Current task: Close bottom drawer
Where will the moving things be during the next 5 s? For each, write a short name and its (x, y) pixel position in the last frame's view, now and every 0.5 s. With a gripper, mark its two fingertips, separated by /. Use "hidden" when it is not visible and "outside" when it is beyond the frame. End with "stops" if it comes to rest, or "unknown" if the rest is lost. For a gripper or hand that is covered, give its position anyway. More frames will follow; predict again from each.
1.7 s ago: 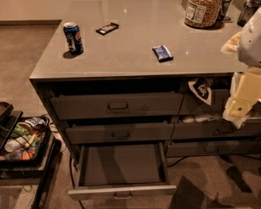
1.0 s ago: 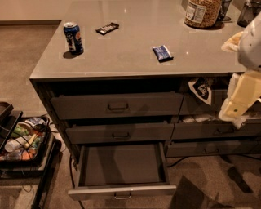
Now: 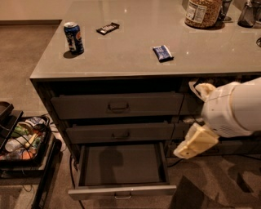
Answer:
robot gripper: (196, 87)/(175, 153) (198, 81)/(174, 147) (194, 89)/(175, 154) (190, 104)/(175, 165) (188, 117)/(170, 173) (190, 123)/(167, 175) (191, 130)/(164, 178) (185, 133)/(167, 183) (180, 138)/(170, 189) (178, 139)/(171, 190) (176, 140)/(171, 191)

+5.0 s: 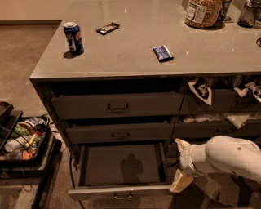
robot gripper: (176, 140)/(171, 191) (175, 148)/(171, 196) (173, 155)/(172, 201) (174, 165)/(172, 207) (171, 165)/(171, 207) (165, 167)/(166, 207) (158, 168)/(160, 207) (156, 171)/(158, 207) (155, 177)/(158, 207) (154, 181)/(157, 207) (152, 185)/(156, 207)

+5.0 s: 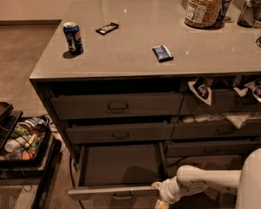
dark gray drawer: (122, 171) (122, 171) (122, 171) (122, 171) (122, 171) (122, 171) (122, 171) (122, 167) (122, 165) (122, 163) (122, 160)
robot gripper: (152, 185)/(156, 207) (151, 195)/(152, 204) (148, 199)/(147, 202) (143, 200)/(143, 202) (139, 201)/(139, 204) (136, 201)/(136, 204) (133, 196)/(132, 199) (129, 190)/(129, 193) (128, 186)/(128, 188) (128, 181)/(127, 184) (127, 175)/(127, 178)

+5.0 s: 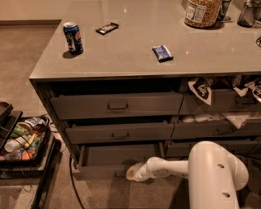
dark gray drawer: (122, 160) (122, 159) (122, 159) (122, 158) (122, 158) (121, 156) (121, 154) (121, 152) stops
robot gripper: (127, 175)/(127, 178) (126, 174)/(126, 177) (126, 174)/(126, 177) (127, 173)/(127, 176) (127, 172)/(127, 175) (128, 167)/(128, 170) (130, 162)/(130, 165) (131, 158)/(131, 161) (131, 156)/(131, 159) (132, 154)/(132, 157) (131, 153)/(131, 156)

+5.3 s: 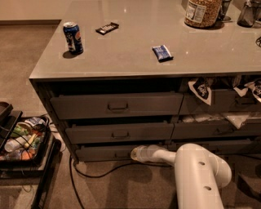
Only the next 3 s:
robot gripper: (131, 153)/(131, 156) (133, 152)/(133, 155) (137, 153)/(137, 156) (142, 154)/(142, 157) (143, 156)/(143, 159) (144, 158)/(144, 161) (144, 158)/(144, 161)

